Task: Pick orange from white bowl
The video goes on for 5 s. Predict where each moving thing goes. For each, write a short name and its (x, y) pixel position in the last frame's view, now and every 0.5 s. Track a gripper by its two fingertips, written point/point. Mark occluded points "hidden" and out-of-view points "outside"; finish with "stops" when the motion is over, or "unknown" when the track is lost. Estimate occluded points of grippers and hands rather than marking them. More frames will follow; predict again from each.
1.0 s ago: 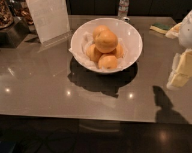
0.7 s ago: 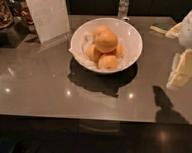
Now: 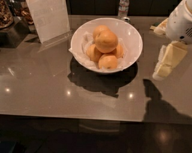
white robot gripper with yellow fingers: (156, 78)/(155, 31) (145, 74)/(145, 33) (139, 72)/(140, 32) (130, 70)/(132, 32) (121, 66)/(123, 32) (112, 63)/(114, 32) (105, 60)/(109, 32) (102, 57)/(106, 32) (102, 52)/(105, 34) (102, 53)/(105, 34) (103, 52)/(106, 33)

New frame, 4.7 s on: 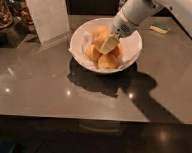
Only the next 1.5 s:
orange: (105, 42) (107, 41) (108, 40) (109, 39)
white robot gripper with yellow fingers: (102, 53)/(105, 34) (104, 52)/(107, 33) (106, 51)/(109, 31) (107, 51)/(110, 30)

